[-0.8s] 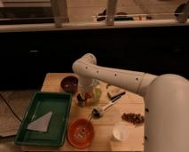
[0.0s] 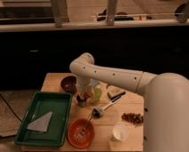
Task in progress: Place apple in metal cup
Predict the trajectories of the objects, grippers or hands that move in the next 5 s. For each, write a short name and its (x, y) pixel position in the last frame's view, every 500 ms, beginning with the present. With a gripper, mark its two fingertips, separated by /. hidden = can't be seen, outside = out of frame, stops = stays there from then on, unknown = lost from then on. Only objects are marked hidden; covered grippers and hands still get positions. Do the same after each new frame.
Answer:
red-orange apple: (85, 95) (84, 95) (82, 96) stops
robot's right gripper: (86, 100)/(85, 100) (84, 100)/(83, 100) (83, 101)/(81, 101) (87, 101)/(76, 101) (91, 100)/(70, 101) (91, 101)/(70, 101) (91, 101)/(70, 101) (91, 99)/(70, 100) stops

